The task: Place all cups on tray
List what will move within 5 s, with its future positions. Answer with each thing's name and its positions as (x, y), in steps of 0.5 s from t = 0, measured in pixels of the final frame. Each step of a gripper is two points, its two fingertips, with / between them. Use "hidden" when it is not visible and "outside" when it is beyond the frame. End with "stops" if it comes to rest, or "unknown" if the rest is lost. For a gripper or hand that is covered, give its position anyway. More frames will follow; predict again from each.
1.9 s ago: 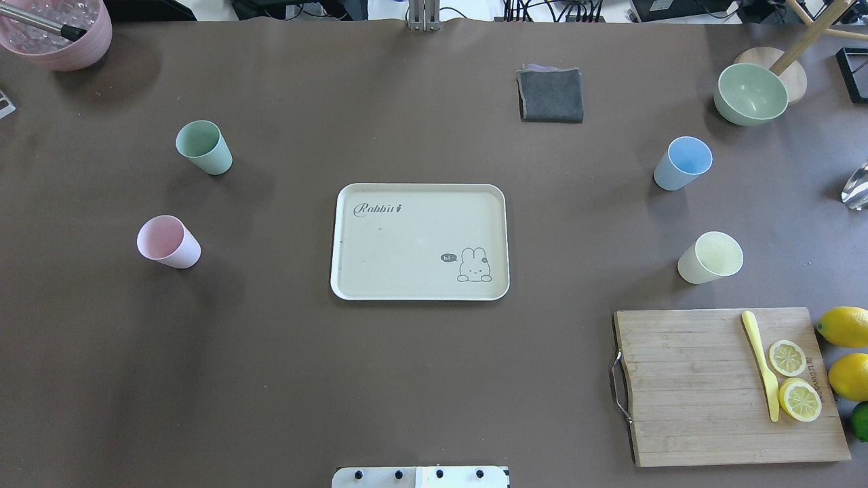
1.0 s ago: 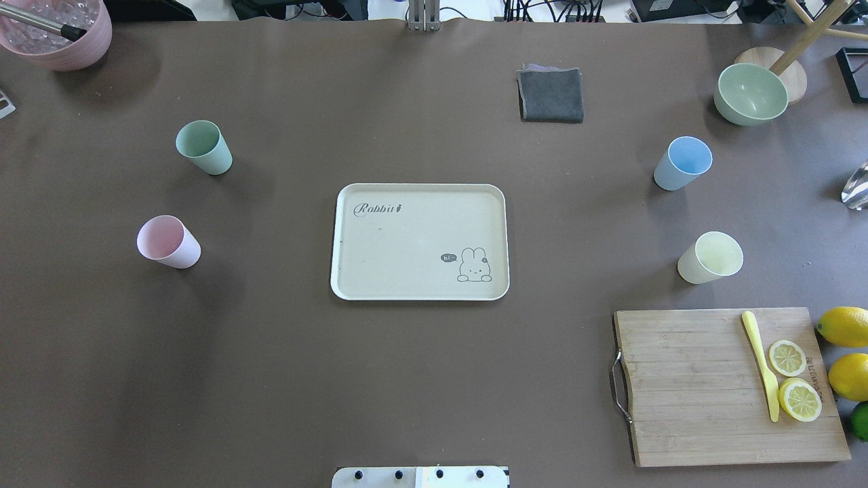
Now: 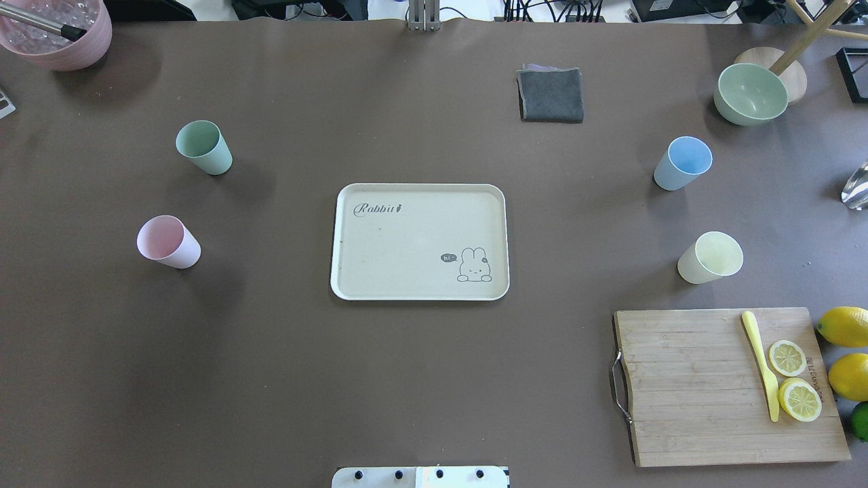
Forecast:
pink cup: (168, 241) (168, 241) (168, 241) (168, 241) (168, 241) (180, 235) (212, 219) (296, 218) (345, 248) (359, 264) (358, 263)
robot's left gripper: outside outside outside (5, 198)/(48, 197) (105, 227)/(148, 226) (143, 236)/(168, 237) (178, 228)/(179, 228) (264, 212)/(265, 212) (328, 247)/(330, 247) (339, 259)/(342, 259) (315, 246)/(363, 245)
robot's right gripper: outside outside (799, 139)/(852, 125) (733, 158)/(786, 151) (722, 159)/(776, 152) (722, 159)/(776, 152) (722, 158)/(776, 151) (723, 160)/(777, 153) (723, 160)/(777, 153) (721, 162)/(774, 155) (698, 143)/(750, 137)

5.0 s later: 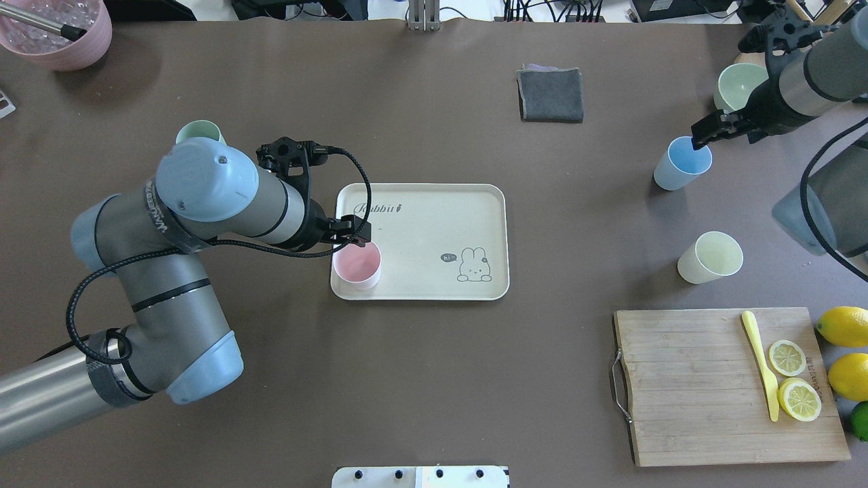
blue cup: (682, 163) (682, 163) (681, 162) (678, 162) (625, 143) (531, 158) (495, 185) (486, 201) stops
robot's left gripper: (311, 243)/(362, 242) (272, 213)/(323, 215) (264, 209)/(314, 211) (262, 206)/(313, 208) (219, 166)/(270, 171) (162, 130)/(212, 139) (156, 127)/(206, 137) (154, 128)/(204, 138) (149, 130)/(195, 141) (158, 139)/(188, 146) (180, 142)/(187, 144)
robot's right gripper: (696, 142)/(747, 135) (697, 145)/(743, 140) (702, 157)/(723, 155) (694, 156)/(696, 156) (629, 140)/(630, 140) (532, 167)/(534, 167) (507, 198)/(509, 198) (484, 182)/(516, 187) (519, 149)/(573, 156) (593, 138)/(650, 141) (659, 141)/(715, 140)

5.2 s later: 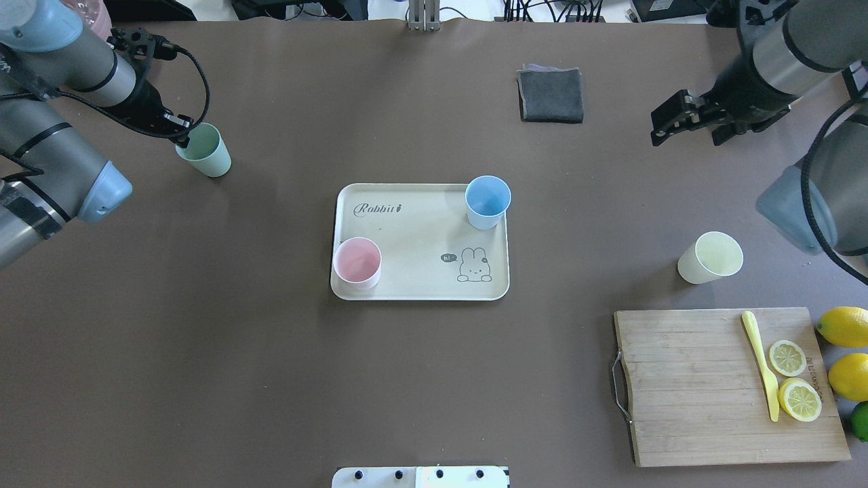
green cup: (203, 149) (260, 165) (316, 181) (357, 194) stops
pale yellow cup: (709, 258) (709, 258) (709, 258) (709, 258) (709, 258) (709, 258) (709, 258) (701, 252) (672, 234) (582, 223) (511, 239)
robot's left gripper: (191, 137)/(192, 138) (238, 141)/(240, 141) (309, 176)/(310, 176) (339, 191)/(340, 191) (319, 180)/(352, 179) (258, 133)/(309, 134) (247, 127)/(297, 128) (246, 126)/(296, 128) (218, 106)/(269, 110) (99, 73)/(150, 83) (7, 63)/(58, 79)
robot's right gripper: (686, 152)/(742, 148) (752, 202)/(807, 198) (771, 218)/(827, 215) (769, 221)/(824, 218) (757, 228)/(810, 224) (740, 245)/(780, 242) (731, 254)/(758, 252) (728, 250)/(730, 250) (677, 221)/(678, 221) (583, 219)/(585, 219) (525, 247)/(527, 248)

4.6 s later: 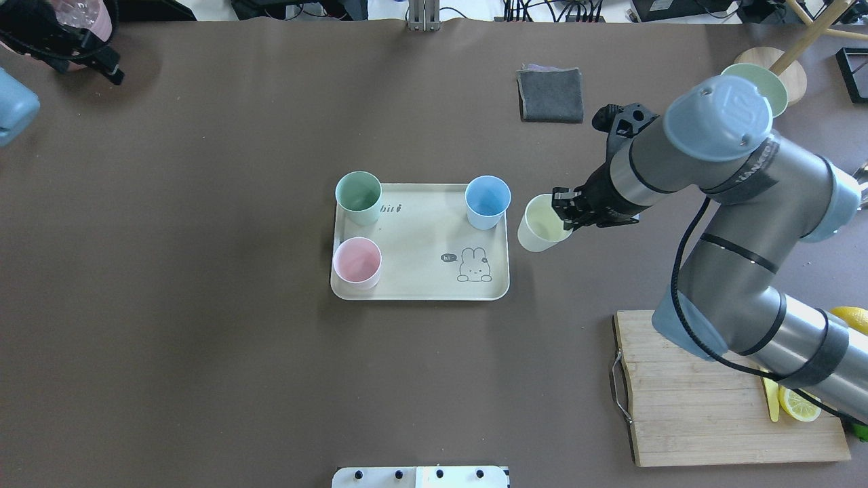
pale yellow cup: (544, 222) (499, 246) (493, 252) (490, 256) stops
robot's left gripper: (66, 68)/(117, 80) (1, 63)/(51, 80) outside/(44, 85) outside outside outside outside outside outside outside outside
robot's right gripper: (562, 226)/(564, 226) (517, 252)/(518, 252) (505, 254)/(515, 255) (507, 216)/(555, 223) (590, 159)/(645, 158) (723, 111)/(782, 100) (859, 147)/outside outside outside outside outside

